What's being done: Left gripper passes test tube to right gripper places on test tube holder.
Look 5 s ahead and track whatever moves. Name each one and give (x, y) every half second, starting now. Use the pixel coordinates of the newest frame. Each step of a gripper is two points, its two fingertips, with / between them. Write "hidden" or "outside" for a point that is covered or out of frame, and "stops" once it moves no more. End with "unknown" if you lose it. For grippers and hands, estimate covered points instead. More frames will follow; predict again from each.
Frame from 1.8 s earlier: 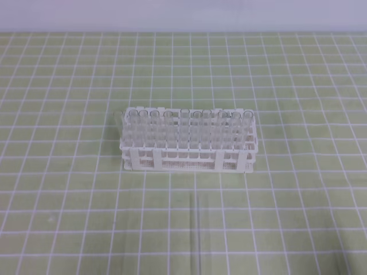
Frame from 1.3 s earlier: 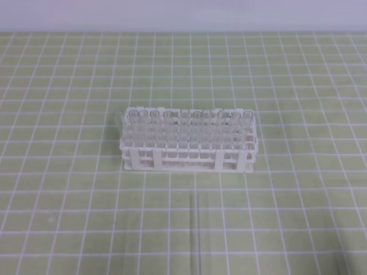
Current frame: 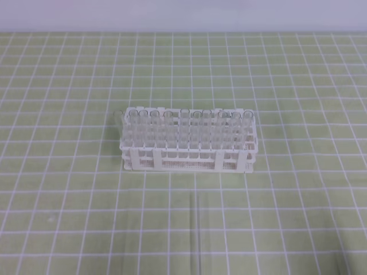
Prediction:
left gripper: outside outside outside outside outside outside outside (67, 241)/(75, 241) (154, 242)/(163, 243) (178, 266)/(198, 270) (177, 265)/(216, 269)

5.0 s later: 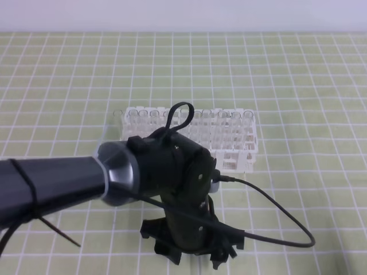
left gripper: (177, 265)/(216, 269) (178, 268)/(215, 272) (180, 271)/(212, 274) (182, 273)/(203, 274) (187, 272)/(201, 272) (186, 258)/(201, 261) (181, 269)/(207, 272) (179, 274)/(207, 274) (185, 274)/(197, 274) (185, 255)/(198, 258) (187, 250)/(199, 257)

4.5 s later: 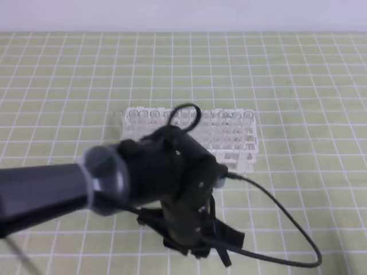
clear glass test tube: hidden hidden hidden (213, 209) (214, 209) (214, 209) (219, 220) (241, 216) (249, 213) stops
left gripper: (185, 255)/(198, 258) (187, 250)/(199, 257) (189, 245)/(200, 255) (190, 239)/(201, 254) (191, 239)/(202, 253) (192, 239)/(202, 253) (196, 247)/(206, 261) (220, 246)/(231, 261) (230, 244)/(241, 260) (232, 243)/(243, 260) (233, 243)/(244, 260)
right gripper: outside outside outside outside outside outside outside (329, 202)/(349, 172) (324, 197)/(341, 158) (317, 192)/(332, 150) (312, 188)/(324, 144)

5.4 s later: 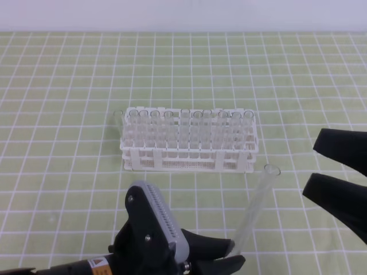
clear glass test tube: (252, 212) (252, 212) (254, 212) (265, 215) (277, 217) (270, 209) (266, 202) (266, 199) (266, 198) (270, 191) (283, 164)
left gripper: (233, 243)/(245, 260) (233, 243)/(245, 260) (236, 244)/(247, 260) (249, 247)/(260, 264) (261, 250)/(272, 268) (256, 243)/(267, 259) (252, 238)/(264, 253) (251, 236)/(262, 250) (251, 234)/(264, 251) (246, 230)/(265, 255) (218, 223)/(247, 262)
right gripper: (307, 184)/(317, 139) (271, 193)/(281, 151) (242, 199)/(252, 161) (242, 197)/(250, 164) (243, 196)/(248, 168) (244, 189)/(250, 165) (245, 182)/(250, 164) (245, 178)/(250, 164) (246, 176)/(252, 162) (250, 168)/(256, 155) (262, 140)/(270, 128)

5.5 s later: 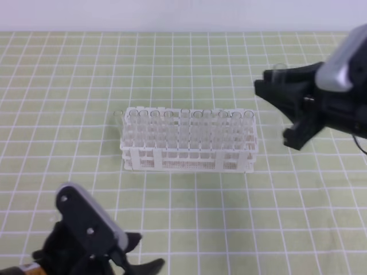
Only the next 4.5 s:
clear glass test tube: (279, 105) (263, 101) (263, 101) (263, 101) (277, 90) (287, 83) (291, 84) (280, 93) (264, 106) (255, 115)
left gripper: (141, 236)/(164, 262) (135, 235)/(153, 253) (135, 231)/(152, 250) stops
right gripper: (255, 88)/(264, 76) (240, 84)/(248, 72) (240, 84)/(248, 72) (240, 84)/(248, 72) (255, 68)/(264, 59) (270, 58)/(280, 51) (283, 55)/(296, 51) (273, 64)/(286, 60) (257, 77)/(269, 73) (250, 87)/(261, 82)

